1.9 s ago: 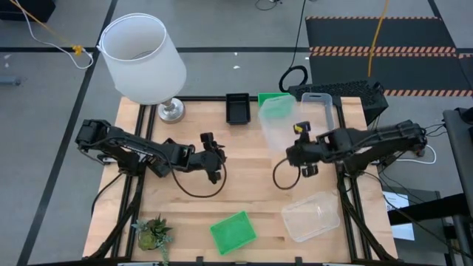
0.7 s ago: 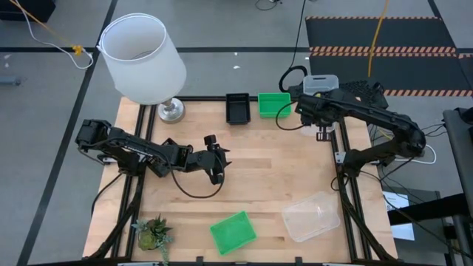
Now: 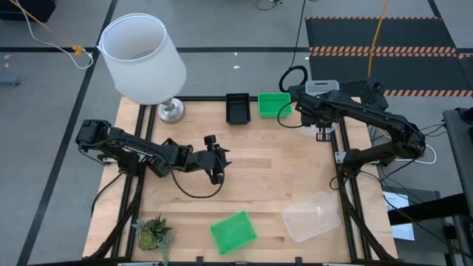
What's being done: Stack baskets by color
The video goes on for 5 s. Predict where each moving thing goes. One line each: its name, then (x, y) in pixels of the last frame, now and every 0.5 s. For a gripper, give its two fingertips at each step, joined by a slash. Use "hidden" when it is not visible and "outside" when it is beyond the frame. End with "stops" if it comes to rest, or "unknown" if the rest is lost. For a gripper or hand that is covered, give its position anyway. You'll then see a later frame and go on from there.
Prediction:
clear plastic container: (321, 103) (319, 103) (320, 104) (320, 106) (319, 108) (317, 110) stops
robot's left gripper: (230, 151)/(231, 161) (230, 151)/(231, 161) (230, 151)/(231, 161) (230, 151)/(231, 161) (230, 150)/(232, 160) (230, 150)/(232, 160) (229, 151)/(231, 161) (229, 151)/(231, 161) (214, 152)/(216, 162) (175, 151)/(180, 160) (161, 169)/(161, 178)
robot's right gripper: (323, 120)/(323, 120) (322, 121)/(322, 121) (322, 122)/(322, 122) (322, 122)/(322, 122) (320, 124)/(320, 124) (320, 124)/(320, 124) (320, 126)/(320, 122) (312, 127)/(313, 122) (290, 132)/(292, 127) (278, 139)/(279, 133) (279, 140)/(280, 134)

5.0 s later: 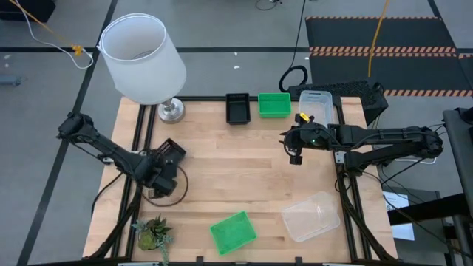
black basket: (166, 157) (166, 157) (166, 157) (167, 159) (167, 161) (168, 163) (167, 163) (183, 141) (207, 115) (231, 96) (239, 96)
robot's left gripper: (161, 169)/(161, 178) (157, 171)/(155, 178) (161, 173)/(159, 180) (161, 176)/(160, 180) (170, 179)/(170, 183) (165, 179)/(165, 183) (170, 180)/(170, 180) (189, 162)/(189, 162) (214, 129)/(214, 129) (236, 117)/(236, 117) (243, 113)/(243, 113)
robot's right gripper: (279, 140)/(280, 134) (280, 140)/(281, 135) (280, 140)/(280, 135) (280, 140)/(280, 135) (280, 140)/(280, 135) (280, 141)/(281, 136) (280, 141)/(280, 135) (281, 142)/(282, 136) (290, 139)/(291, 133) (294, 138)/(295, 132) (295, 139)/(296, 133)

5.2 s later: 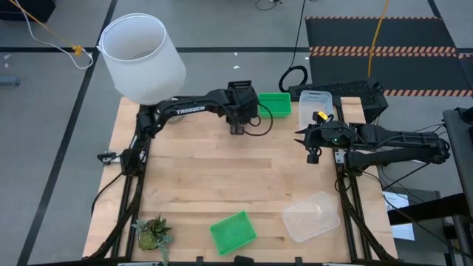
black basket: (239, 98) (238, 100) (239, 102) (238, 103) (238, 103) (238, 105) stops
robot's left gripper: (243, 114)/(243, 115) (243, 116)/(243, 116) (243, 117)/(243, 118) (243, 116)/(243, 117) (241, 115)/(241, 116) (241, 115)/(242, 118) (242, 115)/(242, 120) (240, 132)/(241, 137) (243, 166)/(242, 173) (232, 195)/(231, 202) (232, 233)/(232, 241)

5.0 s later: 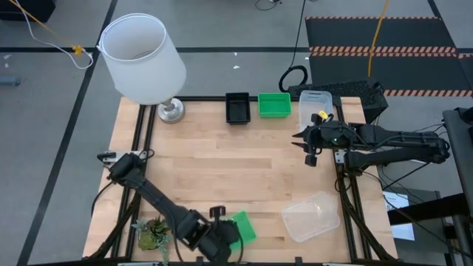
green basket: (233, 233) (233, 233) (233, 233) (234, 225) (240, 196) (246, 166) (250, 147) (251, 142) (253, 134) (262, 115) (272, 97)
robot's left gripper: (232, 233)/(232, 241) (235, 251)/(236, 259) (231, 247)/(233, 255) (227, 240)/(227, 242) (231, 192)/(231, 192) (238, 162)/(238, 162) (244, 162)/(244, 163) (244, 153)/(244, 159) (235, 141)/(236, 152) (211, 135)/(213, 142) (218, 143)/(219, 151)
robot's right gripper: (292, 142)/(293, 136) (290, 146)/(290, 141) (289, 147)/(290, 141) (285, 151)/(285, 145) (267, 163)/(267, 156) (258, 167)/(258, 161) (257, 161)/(257, 156) (258, 155)/(258, 155) (259, 146)/(259, 146) (267, 125)/(267, 125) (276, 108)/(276, 108)

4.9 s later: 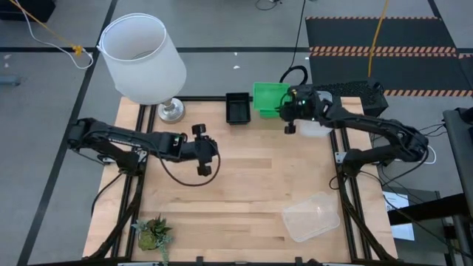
robot's left gripper: (216, 143)/(217, 150) (220, 144)/(221, 151) (221, 144)/(221, 151) (223, 146)/(223, 153) (223, 146)/(223, 153) (223, 146)/(223, 153) (227, 144)/(228, 151) (226, 148)/(227, 156) (228, 165)/(229, 172) (239, 178)/(240, 186) (238, 183)/(239, 190)
robot's right gripper: (275, 109)/(275, 109) (277, 107)/(277, 107) (278, 107)/(278, 107) (279, 107)/(279, 107) (278, 110)/(279, 109) (279, 110)/(280, 103) (284, 126)/(287, 118) (283, 167)/(285, 160) (290, 200)/(291, 191) (294, 232)/(294, 223) (292, 240)/(293, 231)

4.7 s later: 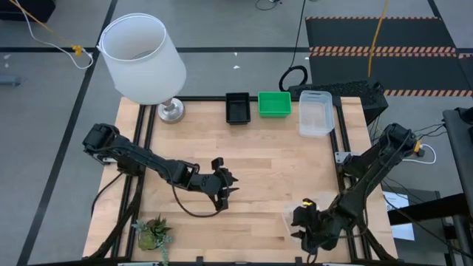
clear plastic container: (311, 216) (311, 213) (312, 210) (311, 206) (310, 202) (313, 199) (312, 195) (309, 191) (301, 179) (295, 158) (304, 111)
robot's right gripper: (292, 235)/(293, 226) (291, 241)/(292, 233) (297, 234)/(297, 230) (301, 231)/(301, 231) (302, 227)/(301, 226) (304, 233)/(307, 223) (298, 222)/(301, 216) (303, 219)/(304, 219) (303, 210)/(303, 210) (308, 181)/(308, 181) (314, 138)/(314, 138)

